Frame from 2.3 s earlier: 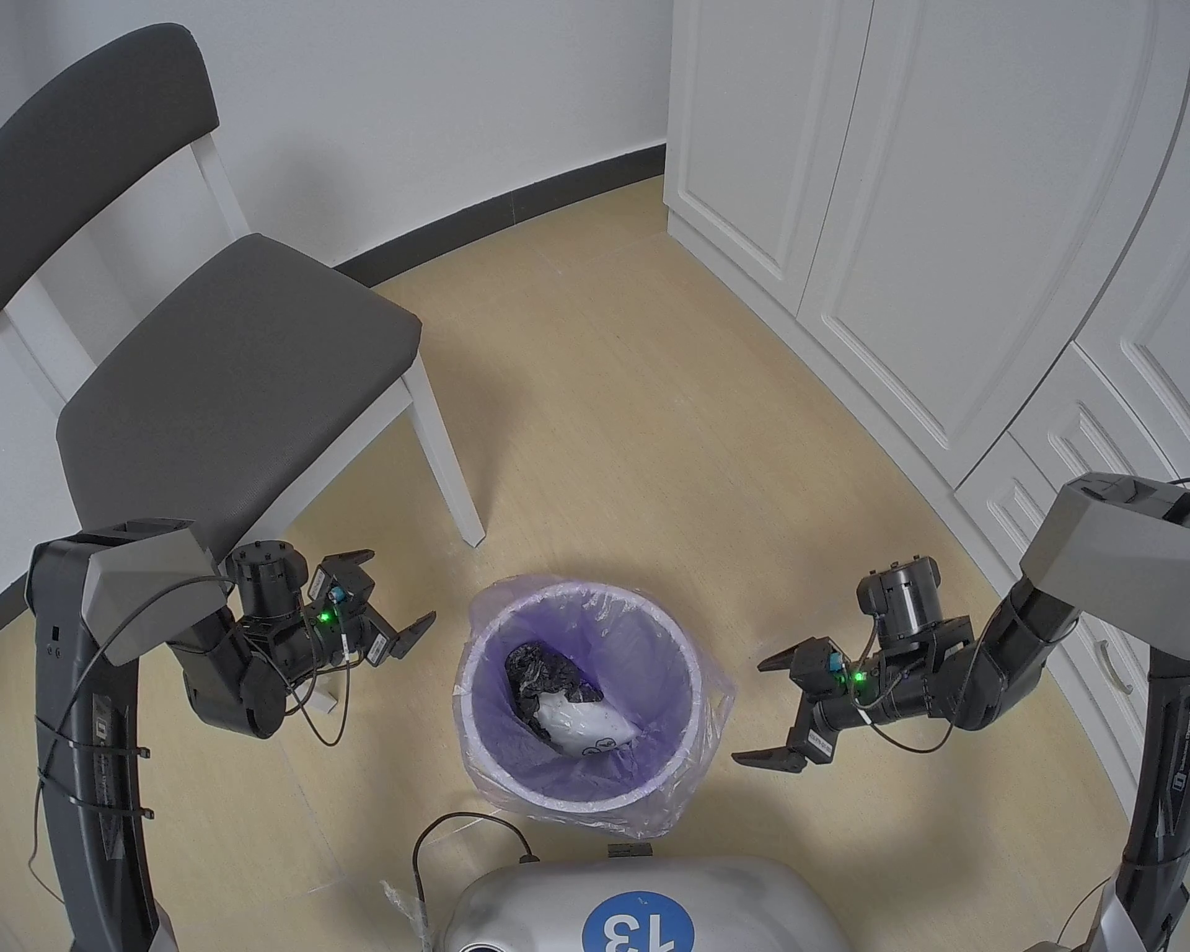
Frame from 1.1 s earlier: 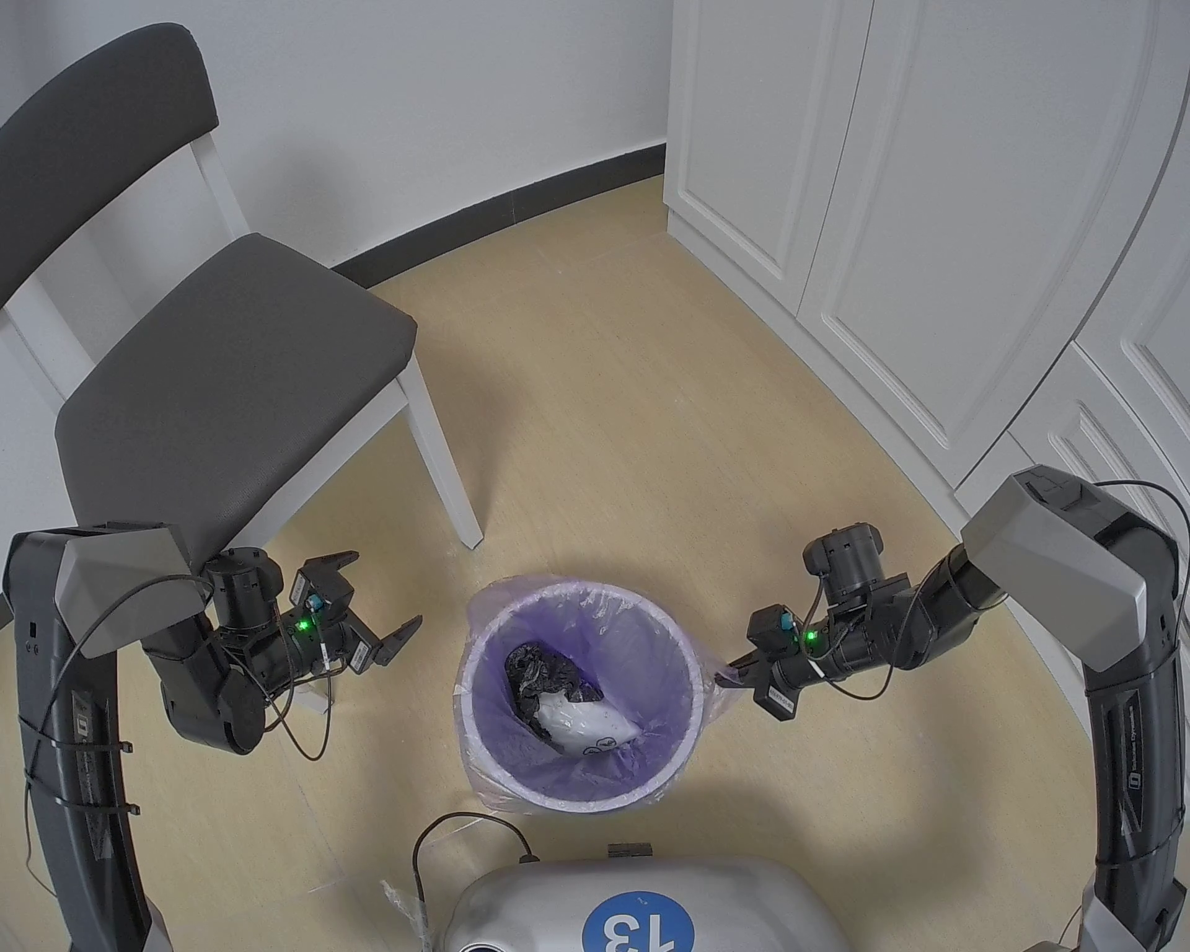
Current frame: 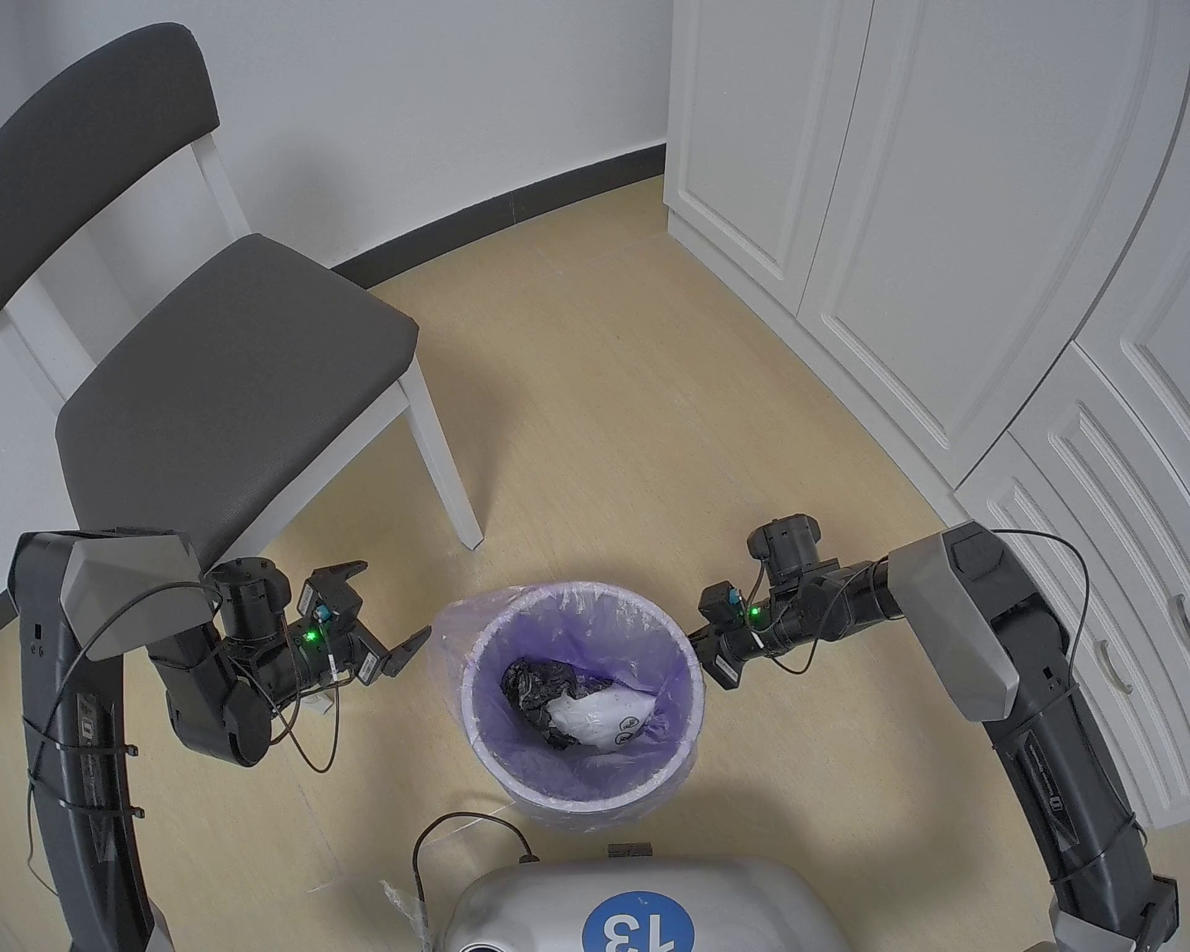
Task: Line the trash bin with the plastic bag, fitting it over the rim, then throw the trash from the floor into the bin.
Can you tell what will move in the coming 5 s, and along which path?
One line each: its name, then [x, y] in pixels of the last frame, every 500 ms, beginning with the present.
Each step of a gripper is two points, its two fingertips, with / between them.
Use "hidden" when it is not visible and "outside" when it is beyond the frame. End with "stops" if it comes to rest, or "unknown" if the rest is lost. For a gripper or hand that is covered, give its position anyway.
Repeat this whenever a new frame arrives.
robot's left gripper: [366, 579]/[425, 642] [364, 587]/[425, 650] [359, 601]/[424, 669] [365, 522]/[452, 592] [231, 372]/[328, 397] [92, 385]/[171, 382] outside outside stops
robot's right gripper: [669, 664]/[671, 656] [692, 689]/[711, 628] [776, 651]/[800, 582] [886, 481]/[946, 425] [993, 330]/[1076, 326] [1046, 303]/[1126, 308] [1168, 229]/outside outside stops

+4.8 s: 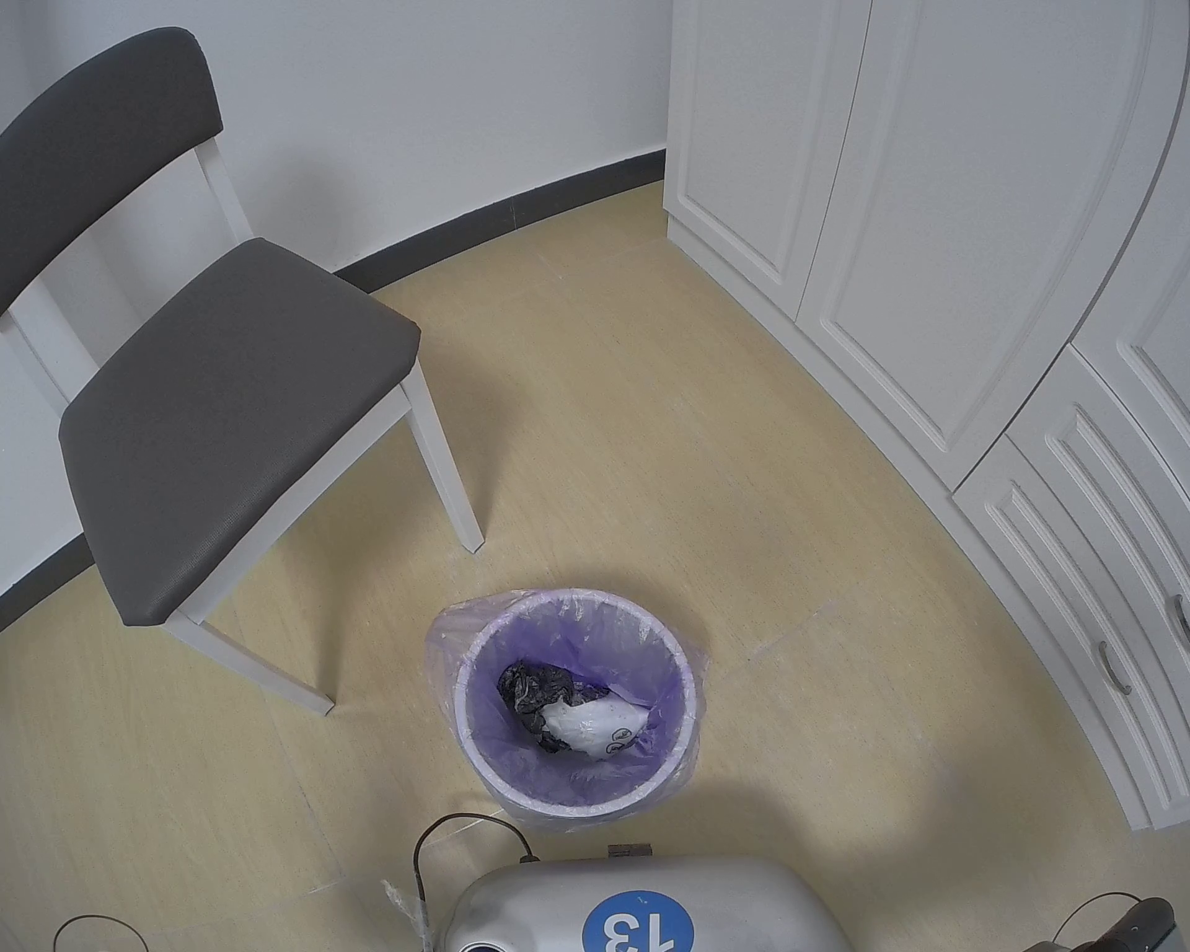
robot's left gripper: outside outside outside outside outside outside outside/[10, 785] [59, 807]/[148, 859] stops
robot's right gripper: outside outside outside outside outside outside outside outside outside [1155, 764]/outside [1127, 793]/outside

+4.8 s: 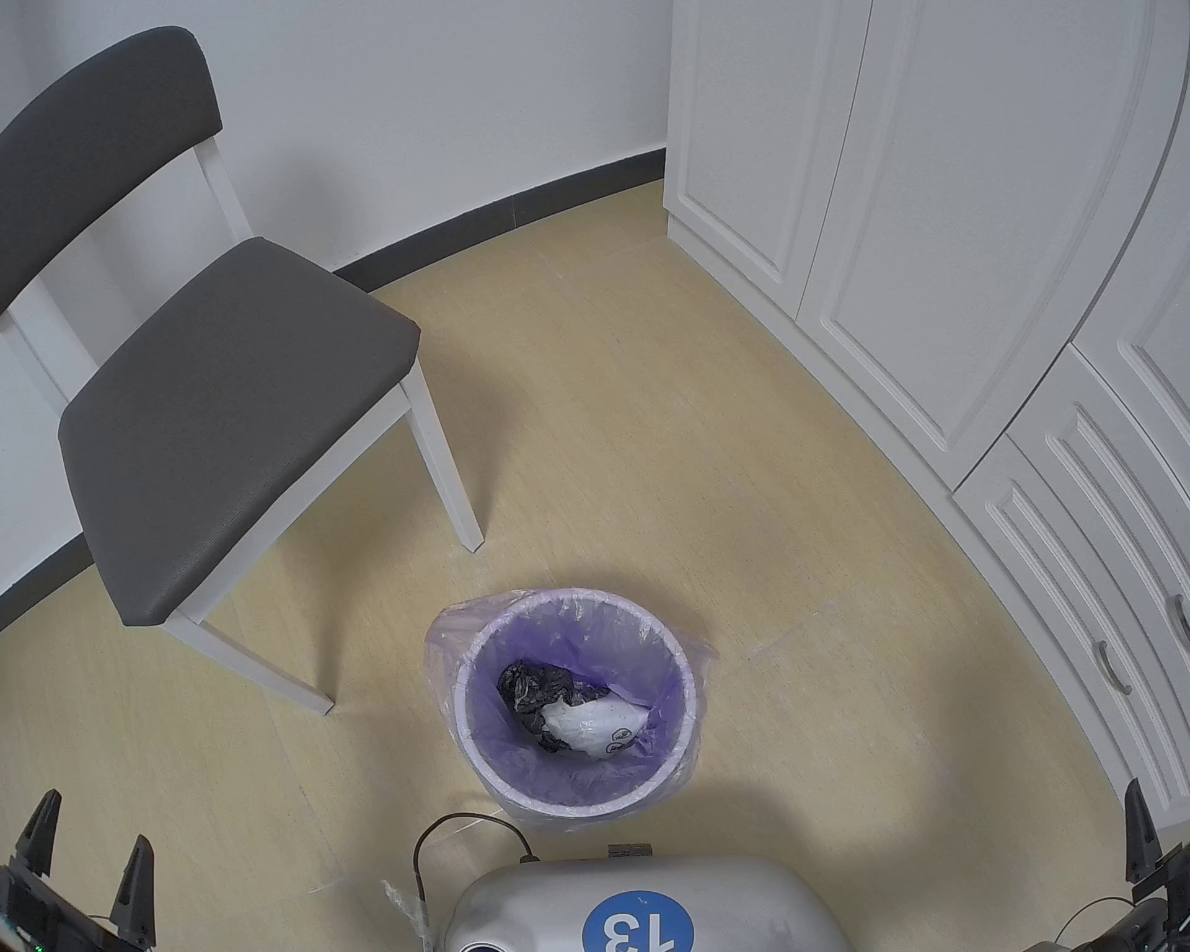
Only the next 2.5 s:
robot's right gripper: [1141, 778]/outside [1120, 802]/outside [1104, 827]/[1186, 735] [1132, 788]/outside stops

